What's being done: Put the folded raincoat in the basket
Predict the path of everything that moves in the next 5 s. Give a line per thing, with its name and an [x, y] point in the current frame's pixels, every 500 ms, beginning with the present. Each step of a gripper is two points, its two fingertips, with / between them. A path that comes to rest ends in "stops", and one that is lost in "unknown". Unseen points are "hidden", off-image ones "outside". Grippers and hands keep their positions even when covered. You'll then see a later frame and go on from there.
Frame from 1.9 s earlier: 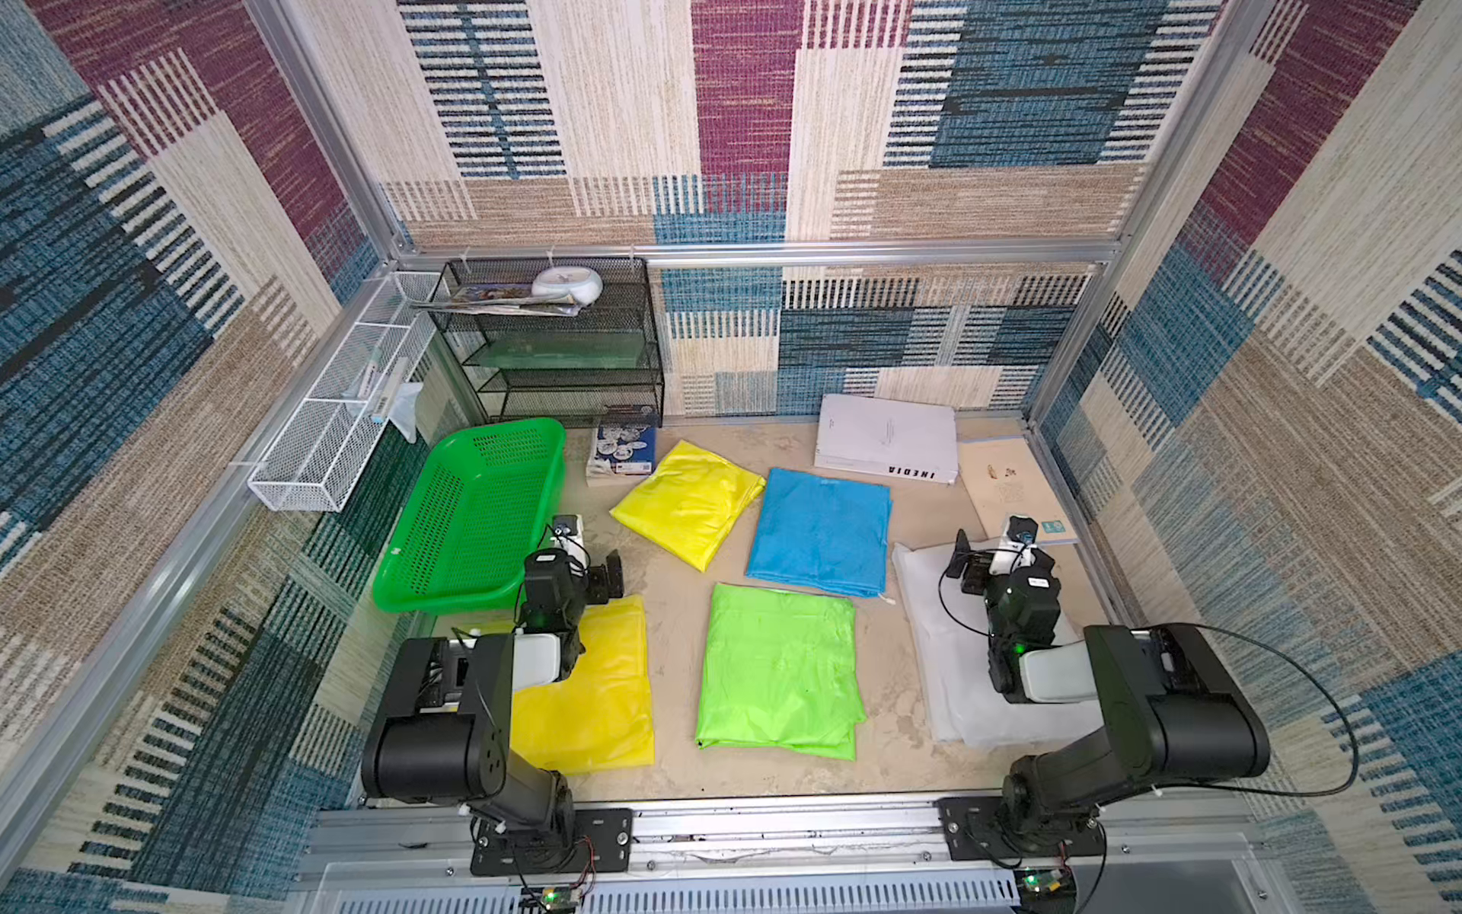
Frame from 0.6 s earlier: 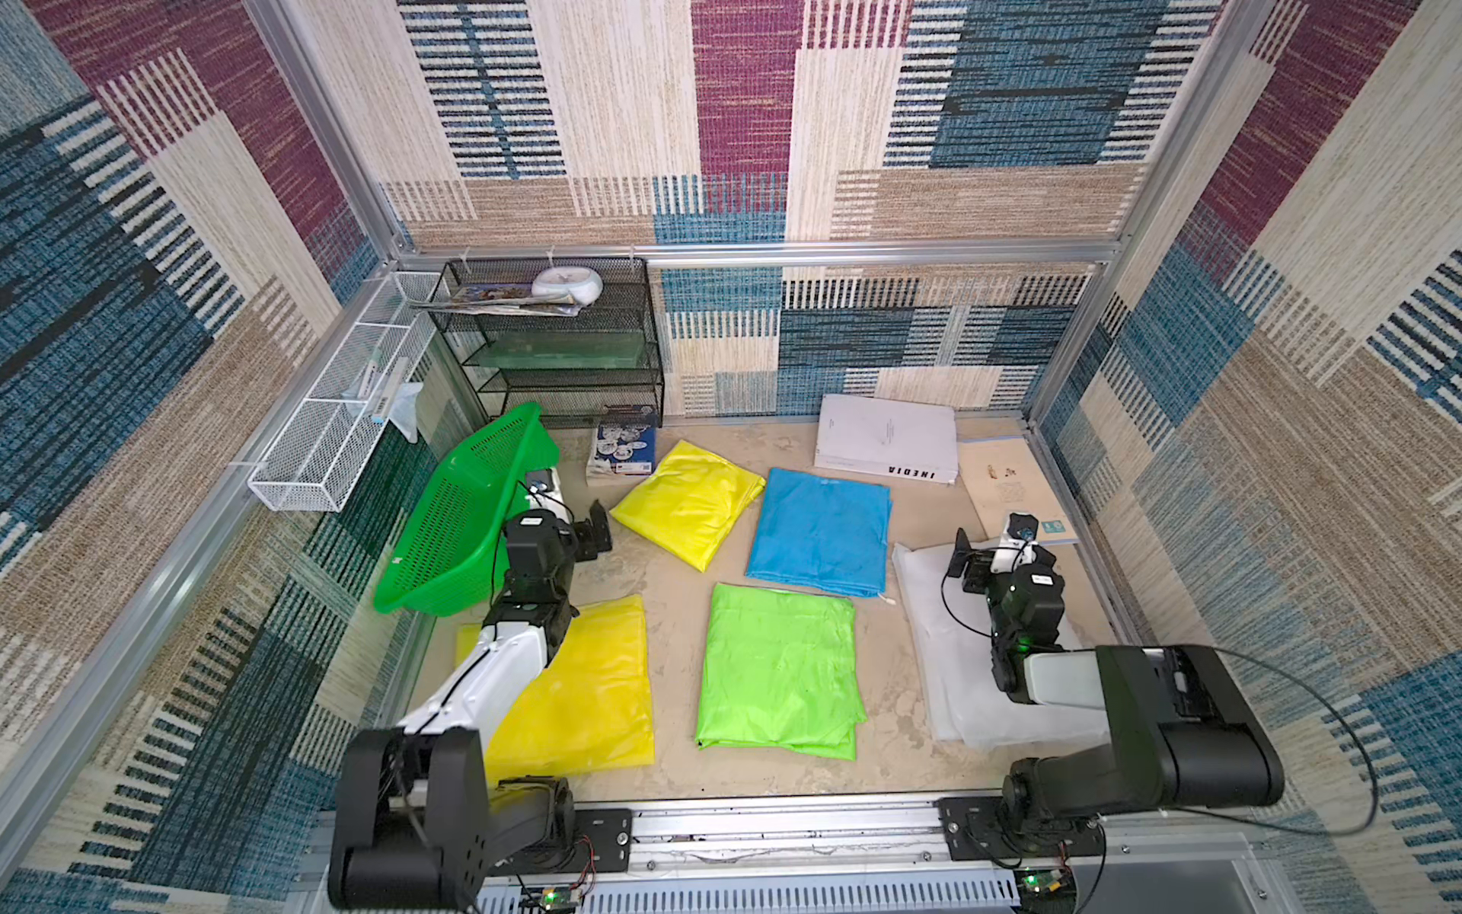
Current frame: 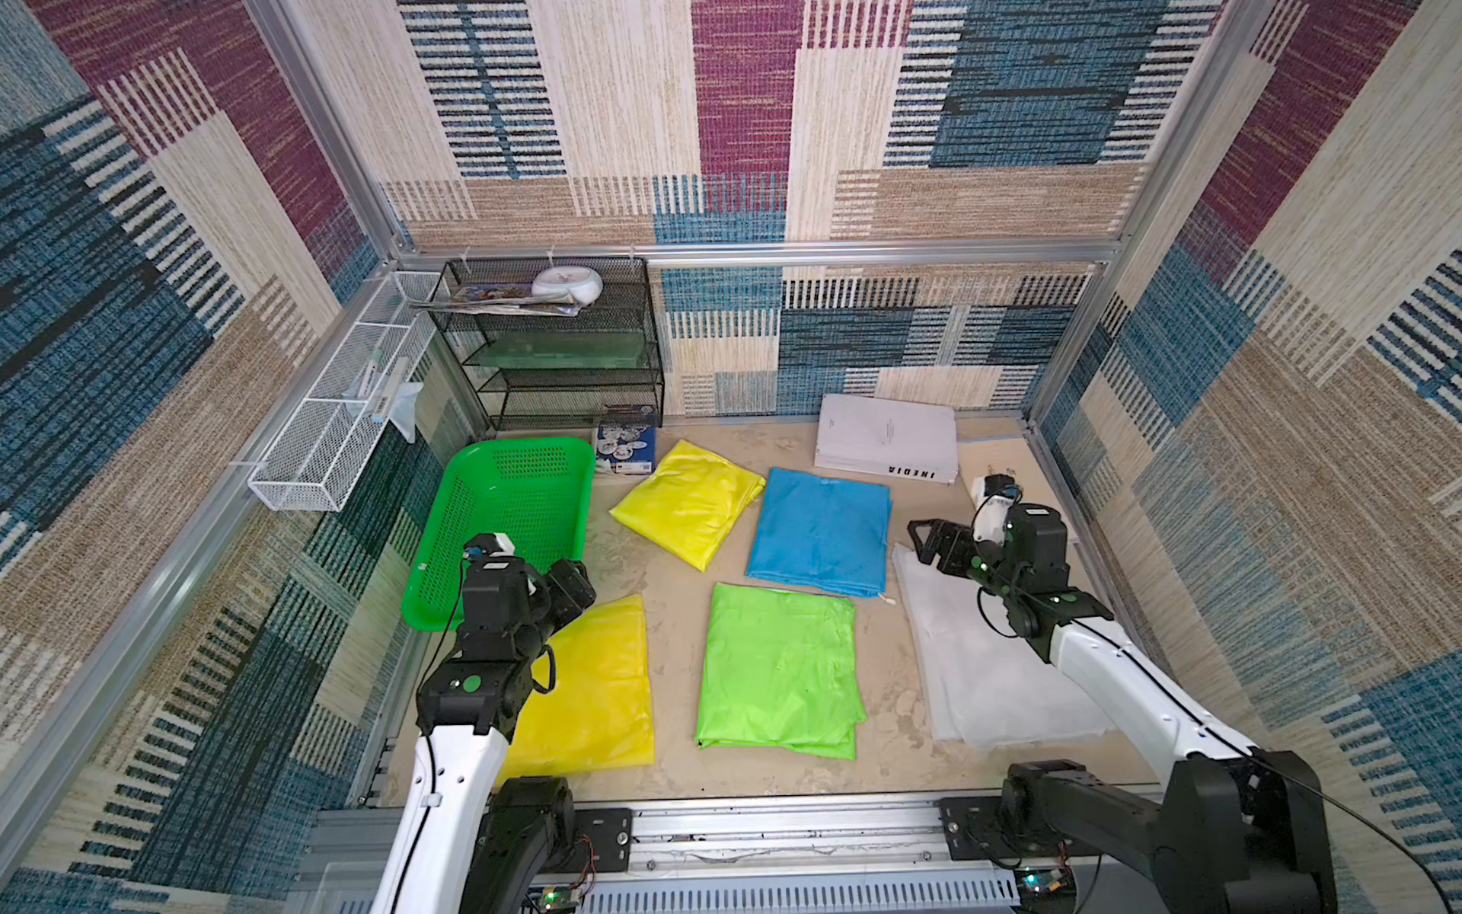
green plastic basket: [500, 530] [500, 530] [500, 530] [500, 530] [493, 526] [486, 523] [482, 523] [480, 523] [480, 525] [520, 563] [570, 610]
large yellow folded raincoat: [551, 697] [551, 697] [551, 697] [551, 697] [551, 697] [551, 697] [551, 697] [548, 697] [547, 694] [652, 631] [781, 555]
robot's left gripper: [539, 596]/[582, 565] [612, 591]/[645, 574] [576, 505]/[618, 499] [575, 530]/[603, 531] [565, 526]/[571, 527] [540, 519]/[547, 519] [541, 519]/[547, 519] [541, 522]/[548, 522] [539, 521]/[546, 521] [558, 535]/[565, 534] [603, 606]/[639, 612]
robot's right gripper: [913, 522]/[954, 533] [841, 613]/[873, 618] [838, 610]/[872, 615] [837, 614]/[870, 618] [825, 617]/[857, 620] [760, 623]/[787, 621] [659, 646]/[684, 643] [624, 653]/[647, 651] [621, 644]/[622, 644] [715, 566]/[716, 566] [873, 503]/[883, 507]

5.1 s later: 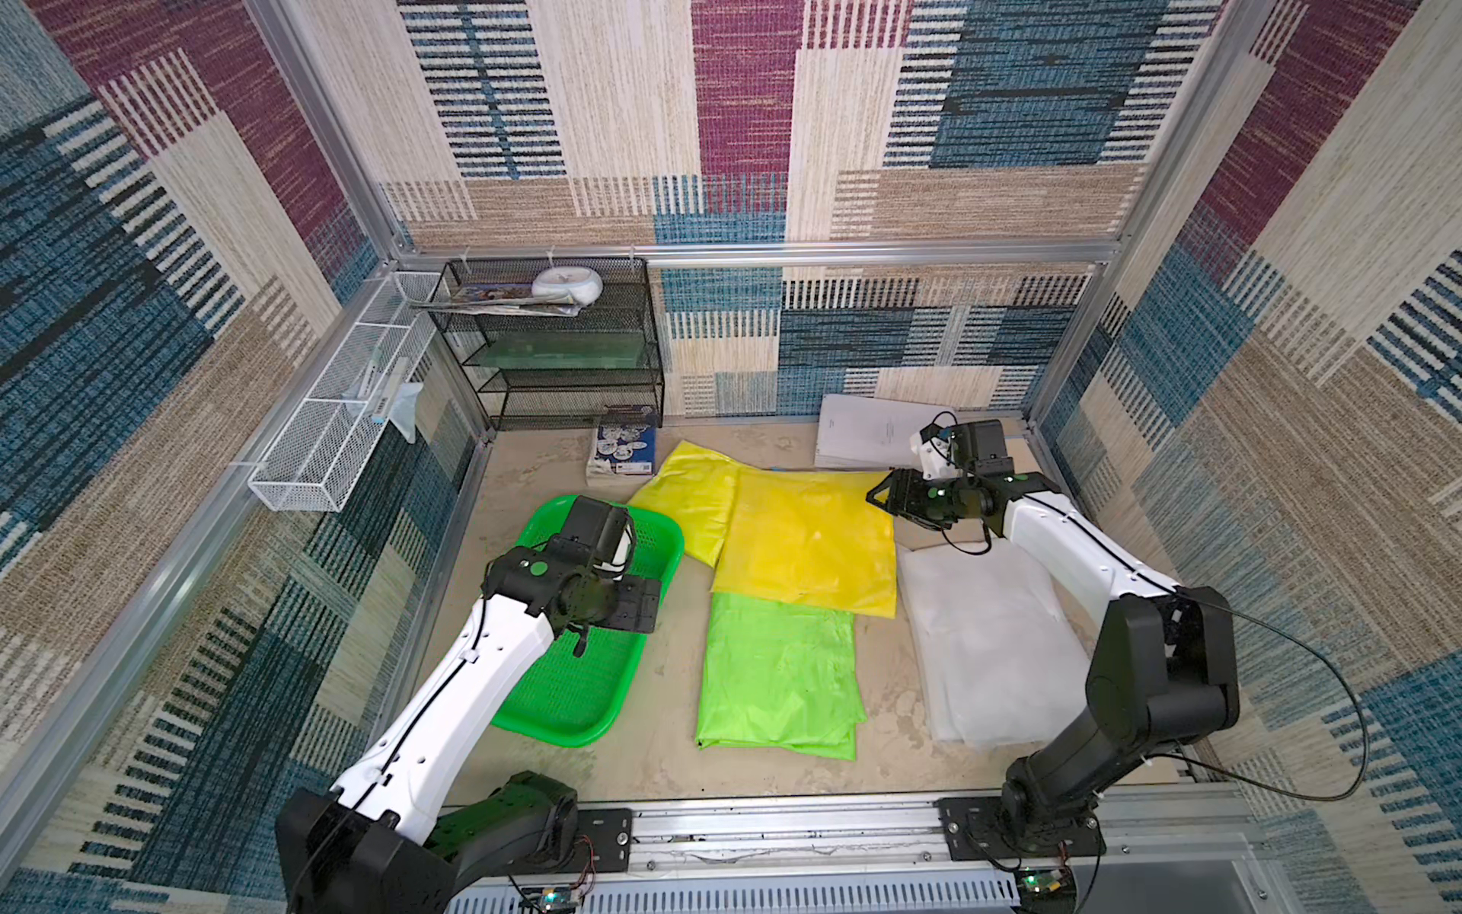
green plastic basket: [580, 619] [572, 624] [567, 626] [563, 630] [515, 632] [540, 640] [586, 649] [633, 658] stops
lime green folded raincoat: [781, 670] [781, 670] [781, 670] [781, 670] [781, 670] [796, 671] [815, 672] [834, 674] stops
robot's left gripper: [591, 601]/[651, 609] [654, 527]/[706, 518] [613, 514]/[657, 495] [606, 522]/[635, 507] [616, 560]/[622, 558] [667, 646]/[675, 645] [746, 658]/[776, 659] [711, 567]/[762, 565] [717, 506]/[757, 505] [715, 514]/[751, 516] [713, 520]/[749, 521]
robot's right gripper: [868, 497]/[893, 506] [870, 534]/[891, 543] [868, 542]/[889, 550] [862, 549]/[882, 557] [857, 560]/[876, 568] [856, 561]/[875, 569] [859, 558]/[879, 566] [874, 551]/[897, 560] [882, 545]/[904, 556] [879, 548]/[895, 558] [881, 554]/[884, 555]

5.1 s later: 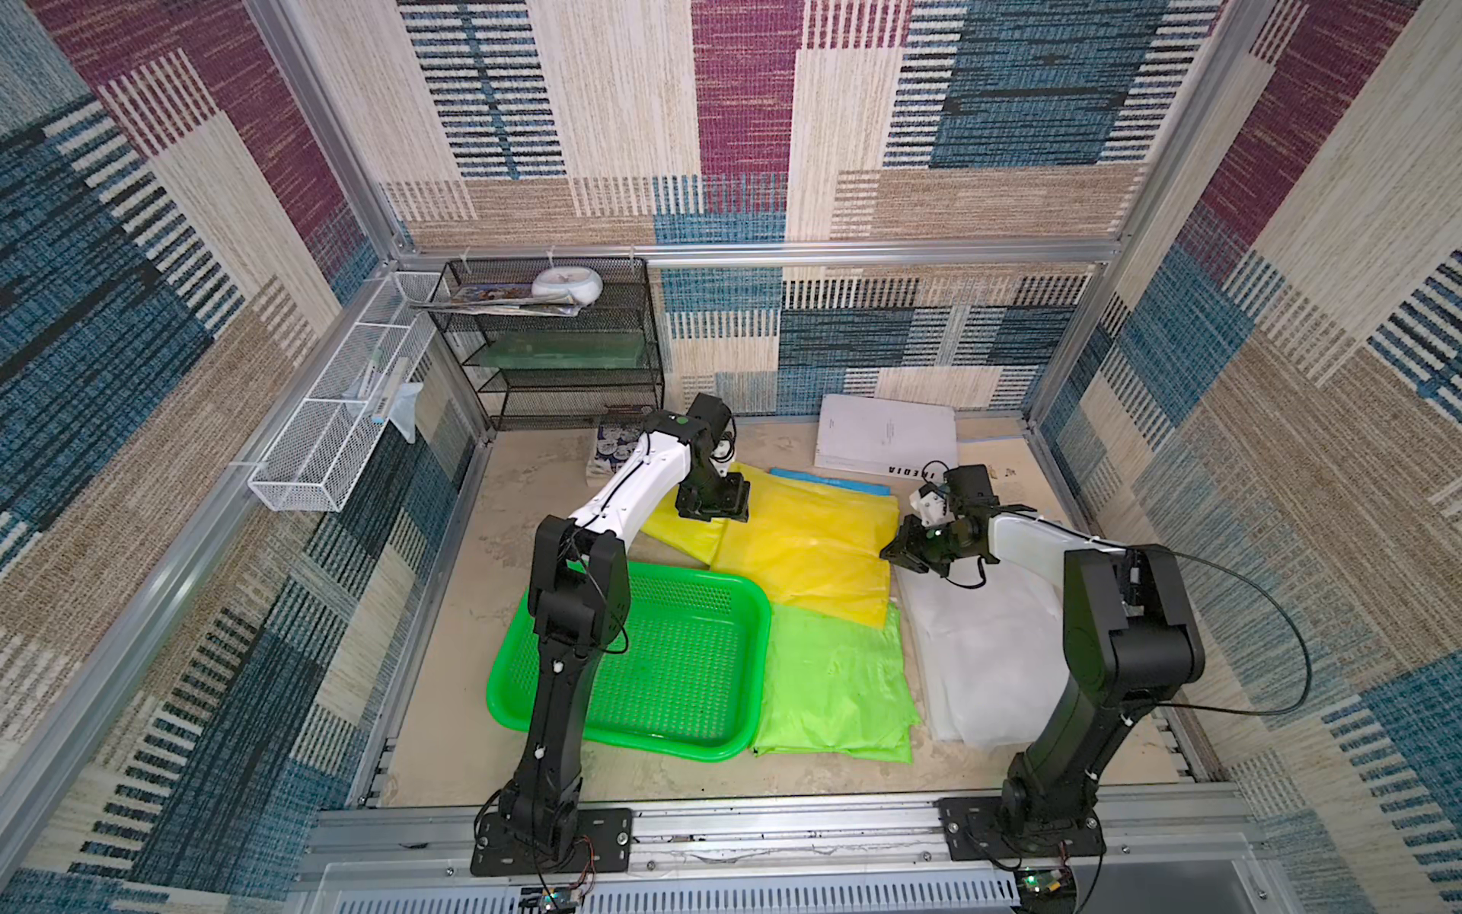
green plastic basket: [633, 658] [633, 658] [633, 658] [633, 658] [633, 658] [633, 658] [633, 658] [674, 659] [726, 658] stops
large yellow folded raincoat: [804, 544] [804, 546] [802, 538] [790, 498] [689, 549] [632, 629] [629, 661] [679, 663] [730, 660] stops
lime green folded raincoat: [834, 674] [834, 674] [834, 674] [834, 674] [834, 674] [834, 674] [834, 674] [869, 674] [917, 674] [930, 674] [930, 674]
white folded raincoat: [1001, 642] [1001, 642] [1001, 642] [1001, 642] [1001, 642] [1001, 642] [1001, 642] [1019, 637] [1049, 629] stops
robot's left gripper: [712, 519]/[747, 519] [726, 527]/[749, 525] [738, 519]/[739, 519] [720, 473]/[721, 473] [591, 522]/[592, 522] [552, 614]/[554, 613] [555, 636]/[557, 636] [587, 652]/[589, 652] [657, 660]/[659, 660] [640, 670]/[642, 669] [628, 644]/[652, 639]
robot's right gripper: [881, 554]/[883, 555] [882, 555]/[883, 556] [882, 552]/[883, 552] [875, 518]/[876, 519] [767, 556]/[768, 557] [717, 636]/[719, 636] [721, 653]/[722, 653] [754, 648]/[756, 647] [823, 630]/[824, 629] [806, 654]/[807, 654] [791, 619]/[819, 616]

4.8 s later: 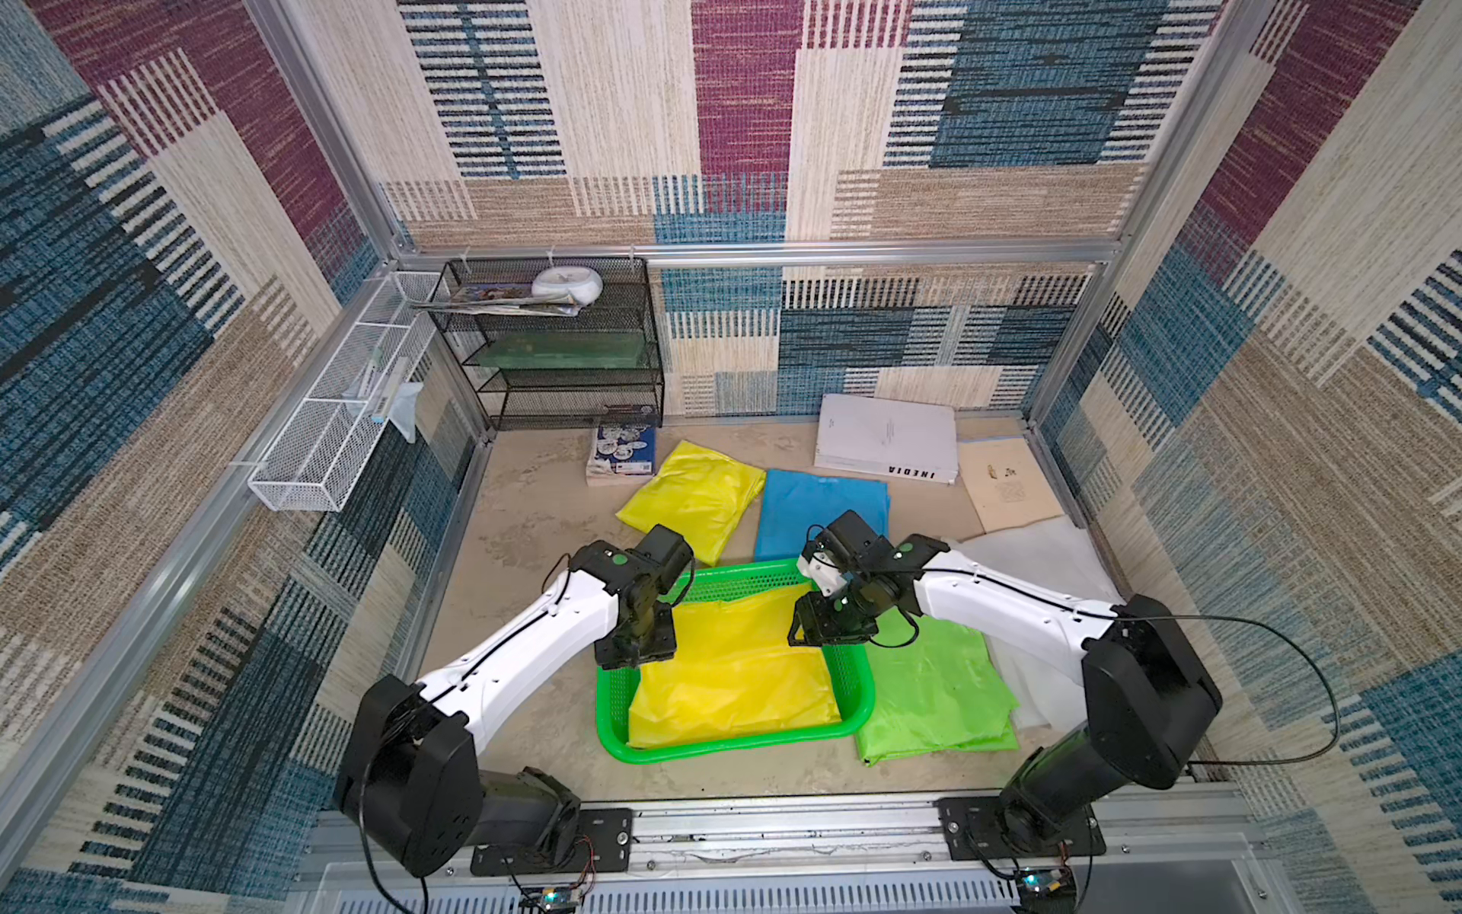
robot's left gripper: [625, 661]/[656, 655] [675, 630]/[677, 630] [661, 637]/[662, 637] [676, 645]/[678, 645] [664, 685]/[666, 685] [672, 719]/[674, 718] [669, 712]/[673, 711] [668, 622]/[711, 613] [674, 629]/[716, 623] [677, 630]/[718, 625] [701, 545]/[739, 539]
robot's right gripper: [791, 641]/[819, 639] [791, 605]/[799, 604] [793, 609]/[797, 608] [789, 622]/[794, 620] [804, 640]/[811, 639] [812, 688]/[818, 686] [787, 663]/[805, 656] [858, 514]/[918, 515] [890, 522]/[918, 539] [879, 532]/[895, 545] [879, 536]/[882, 539]

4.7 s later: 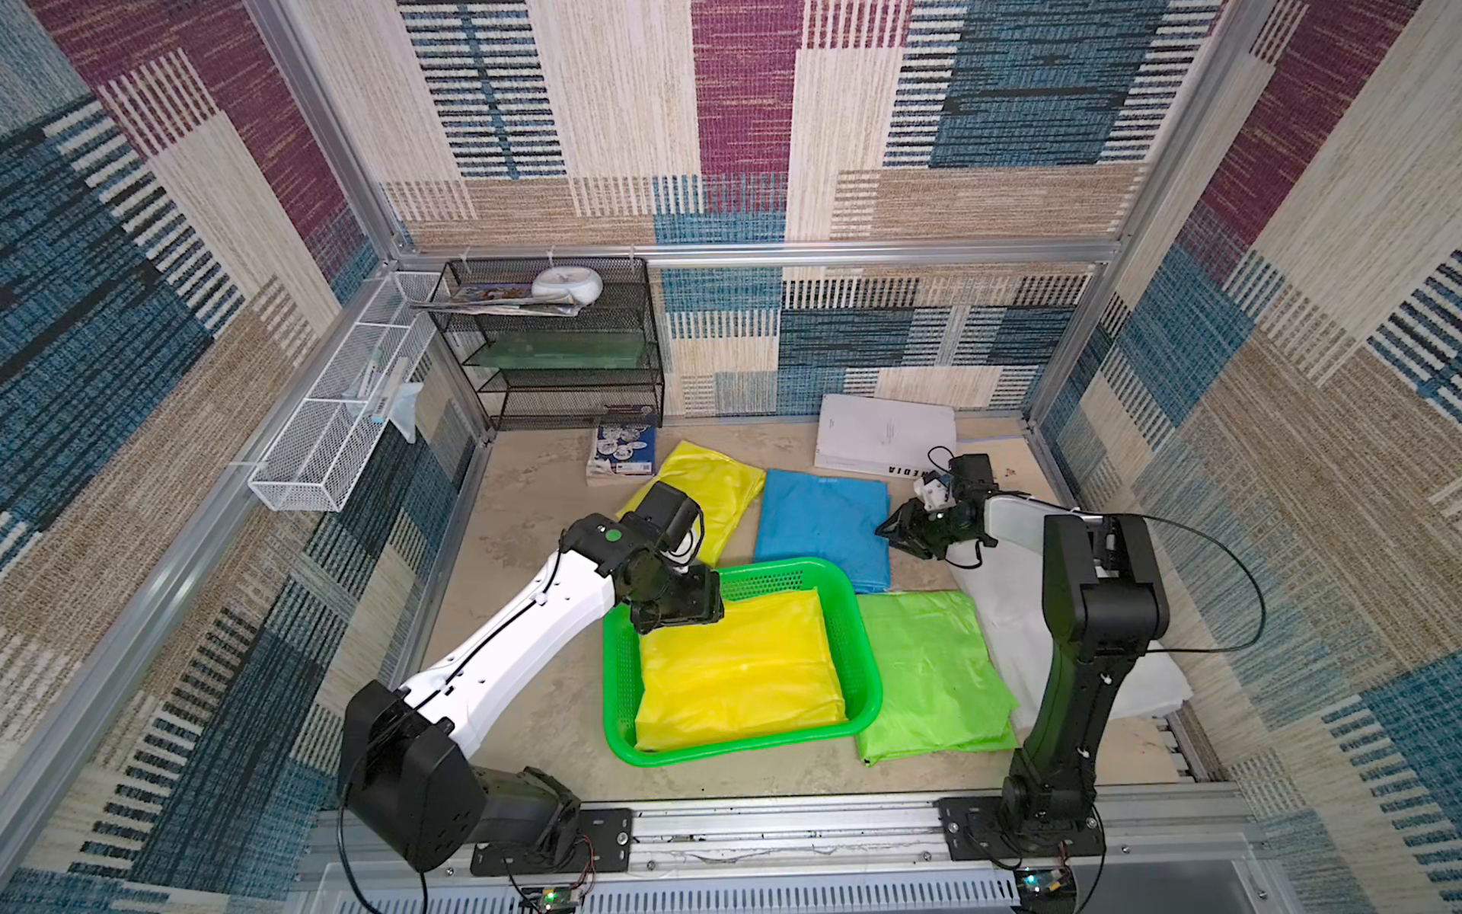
blue folded raincoat: [820, 532] [820, 532] [820, 532] [820, 529] [820, 507] [804, 493] [759, 577] [736, 657] stops
robot's left gripper: [681, 619]/[722, 614] [717, 516]/[753, 513] [748, 529]/[779, 529] [761, 539]/[773, 539] [771, 509]/[773, 508] [754, 464]/[756, 464] [668, 604]/[670, 604] [657, 688]/[659, 688] [662, 687]/[664, 686] [644, 677]/[672, 668] [674, 647]/[675, 647]
robot's right gripper: [878, 532]/[890, 543] [880, 537]/[882, 539] [881, 541]/[882, 542] [881, 543]/[882, 543] [883, 518]/[883, 518] [881, 476]/[882, 477] [817, 575]/[817, 575] [808, 638]/[809, 638] [806, 636]/[807, 636] [793, 623]/[816, 625] [794, 614]/[807, 613]

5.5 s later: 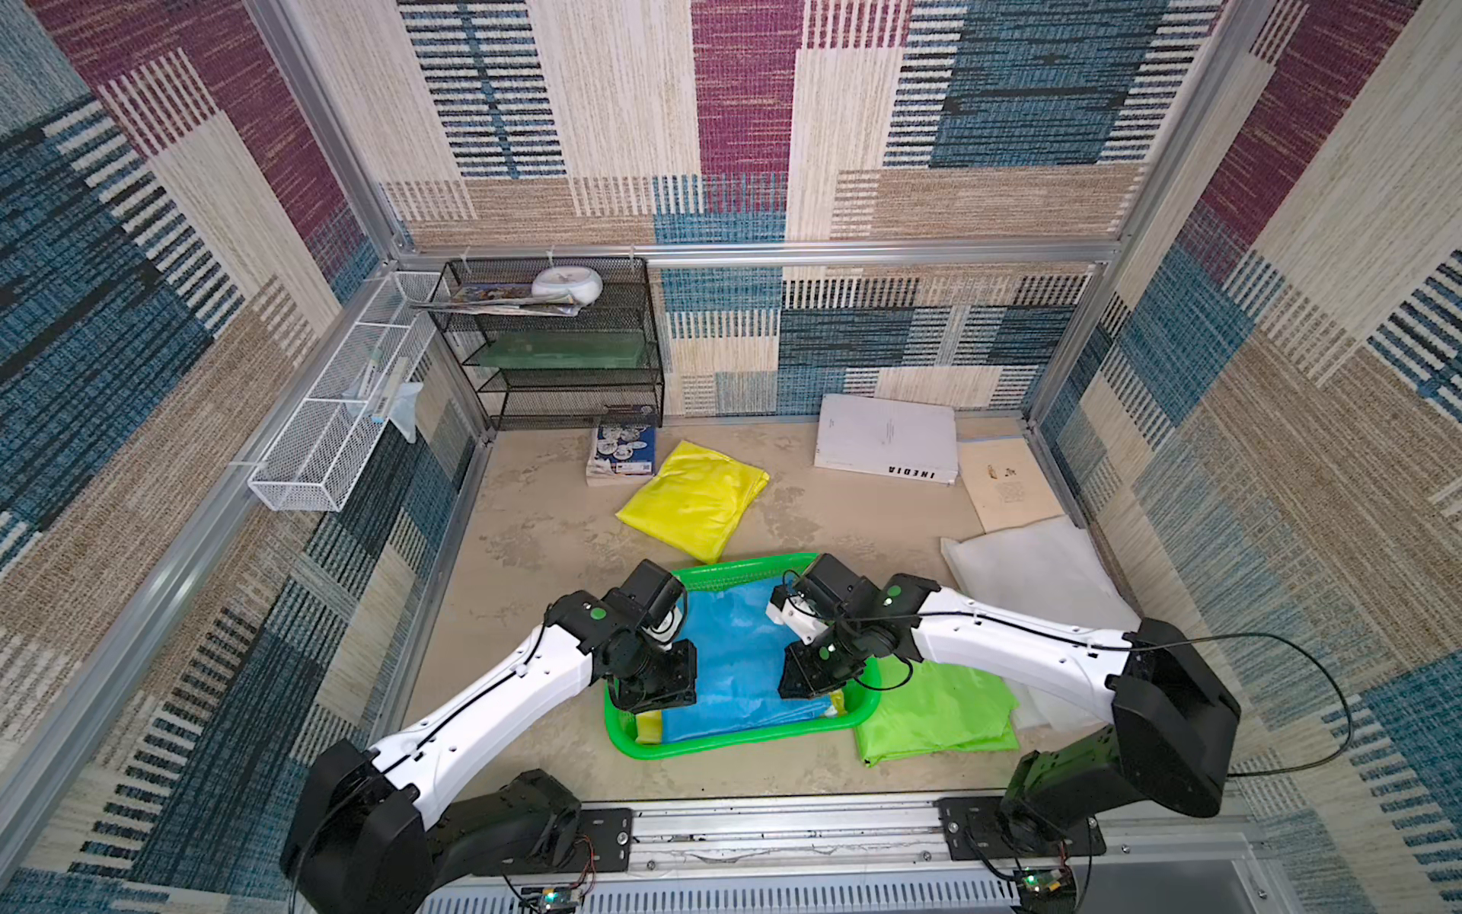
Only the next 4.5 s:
robot's left gripper: [692, 700]/[693, 699] [685, 692]/[686, 691] [692, 618]/[693, 618] [656, 626]/[657, 625] [685, 643]/[686, 643] [678, 646]/[679, 646] [680, 713]/[682, 712] [658, 613]/[688, 602] [654, 635]/[683, 624] [654, 656]/[683, 645]
robot's right gripper: [781, 692]/[789, 689] [780, 669]/[789, 665] [747, 583]/[754, 581] [788, 588]/[793, 587] [773, 604]/[779, 602] [782, 613]/[790, 611] [786, 673]/[796, 671] [748, 505]/[776, 503] [736, 482]/[758, 492] [734, 502]/[745, 510]

